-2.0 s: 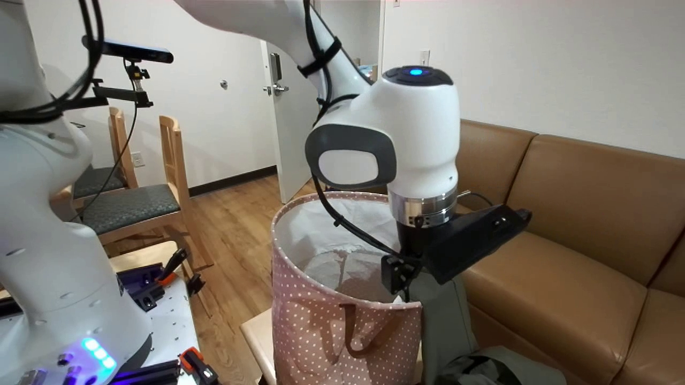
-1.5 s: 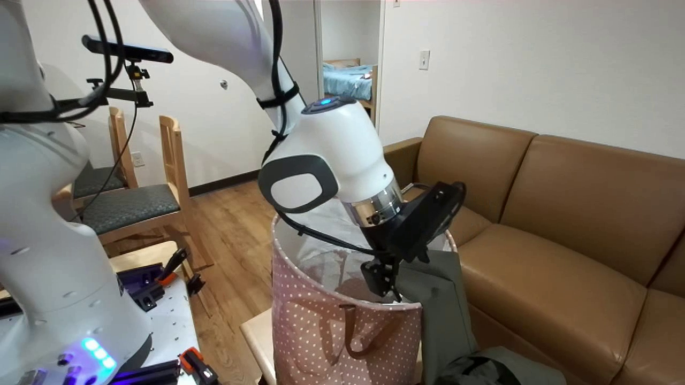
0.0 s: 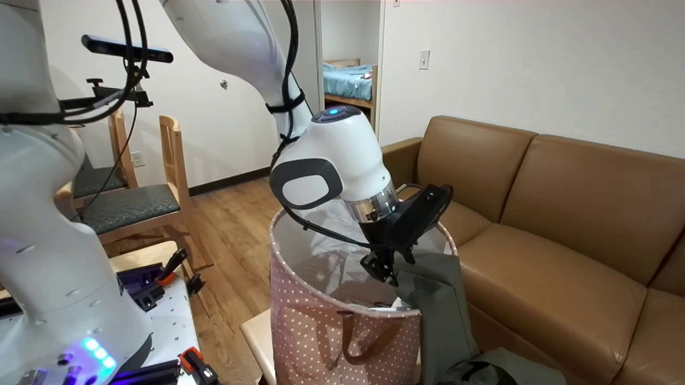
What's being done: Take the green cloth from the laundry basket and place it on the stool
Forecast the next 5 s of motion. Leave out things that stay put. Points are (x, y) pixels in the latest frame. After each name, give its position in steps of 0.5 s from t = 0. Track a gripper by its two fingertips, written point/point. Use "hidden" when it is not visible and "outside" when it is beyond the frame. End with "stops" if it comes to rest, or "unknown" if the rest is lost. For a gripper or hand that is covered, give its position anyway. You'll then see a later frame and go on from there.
gripper: (410, 263)/(394, 284) (412, 265)/(408, 270) (417, 275)/(413, 281) (422, 288)/(404, 312) (415, 285)/(405, 299) (417, 289)/(416, 289) (439, 256)/(439, 257) (495, 219)/(494, 220) (514, 276)/(505, 279) (492, 247)/(464, 267) (451, 244)/(422, 276)

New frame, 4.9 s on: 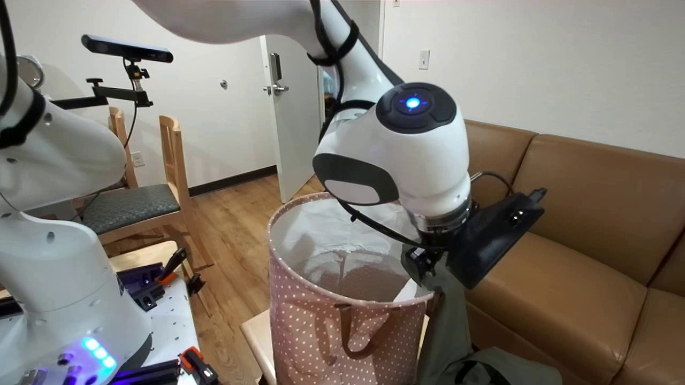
green cloth: (458, 335) (459, 338) (459, 341) (460, 341) (461, 338) (467, 353) (474, 367) (479, 381) stops
gripper: (465, 239)/(433, 271) (435, 248)/(416, 284) (433, 268)/(425, 296) (436, 277)/(434, 288) (441, 262)/(440, 263) (489, 276)/(488, 278) (519, 320)/(517, 320) outside outside (497, 368)/(453, 368) (505, 267)/(455, 283)

